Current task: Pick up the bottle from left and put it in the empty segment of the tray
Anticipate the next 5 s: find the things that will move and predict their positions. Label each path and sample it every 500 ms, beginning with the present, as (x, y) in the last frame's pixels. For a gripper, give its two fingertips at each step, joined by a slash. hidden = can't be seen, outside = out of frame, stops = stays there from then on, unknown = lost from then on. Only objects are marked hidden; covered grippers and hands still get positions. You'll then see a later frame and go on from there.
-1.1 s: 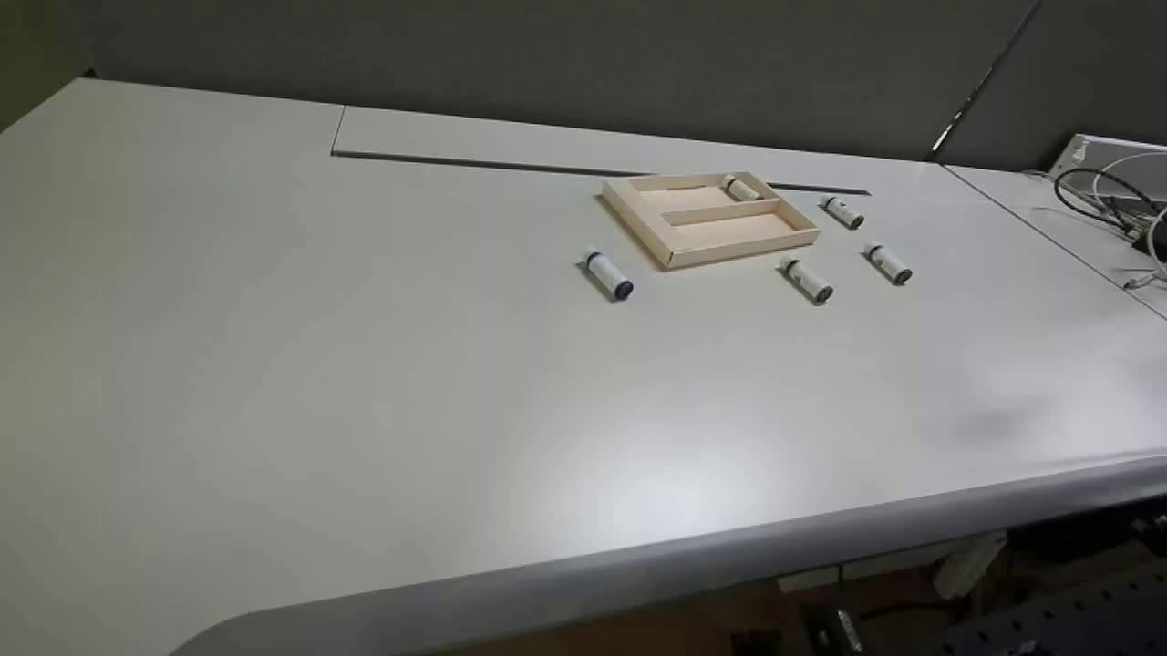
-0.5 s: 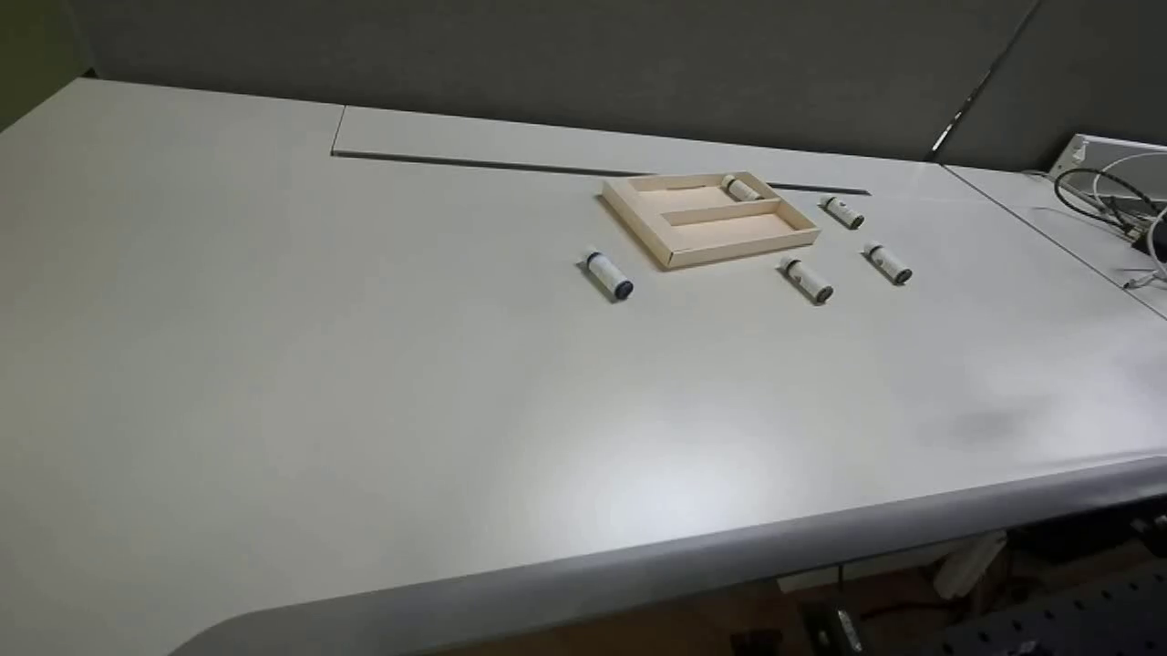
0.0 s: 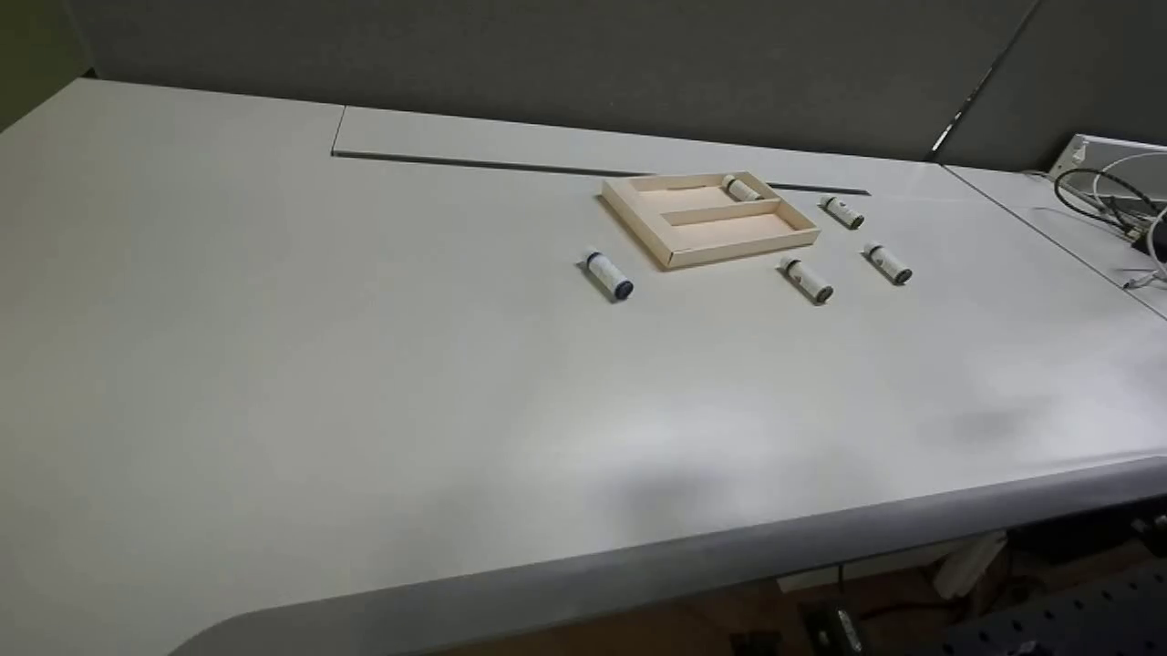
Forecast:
small white bottle with dark blue ends: (607, 275) (607, 275) (607, 275) (607, 275) (607, 275) (607, 275) (606, 276) (604, 277) (607, 250) (658, 230) (712, 225)
gripper: outside outside (617, 30)/(533, 15) (604, 150)/(527, 147) (604, 156)/(530, 154) (620, 227)/(554, 231) (626, 268)/(568, 275) (614, 282)/(590, 285) (613, 258)/(594, 259) (663, 230)/(646, 230) (733, 235)/(718, 235)

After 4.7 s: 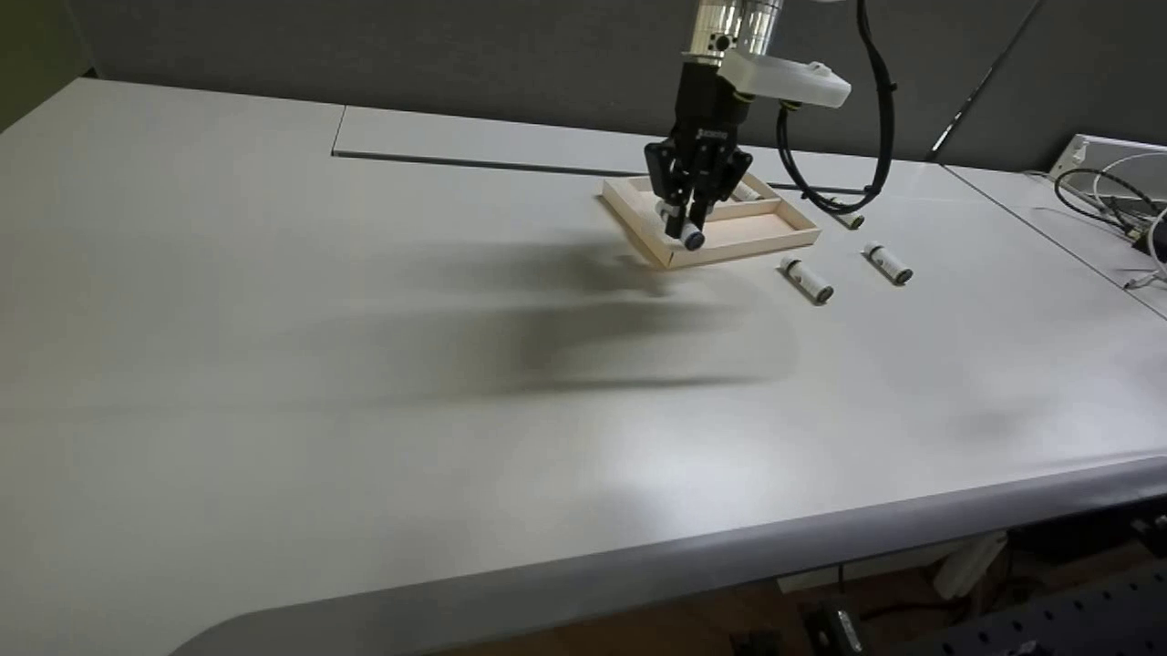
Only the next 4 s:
small white bottle with dark blue ends: (680, 226) (728, 225) (747, 220) (747, 215) (743, 211) (734, 215) (727, 222) (724, 227) (722, 231)
gripper: (689, 233)/(673, 234) (746, 234)/(731, 234) (756, 230)/(742, 230) (756, 222)/(742, 223) (752, 219)/(738, 220) (743, 222)/(730, 223) (736, 233)/(723, 234) (738, 227)/(710, 230) (748, 157)/(700, 161)

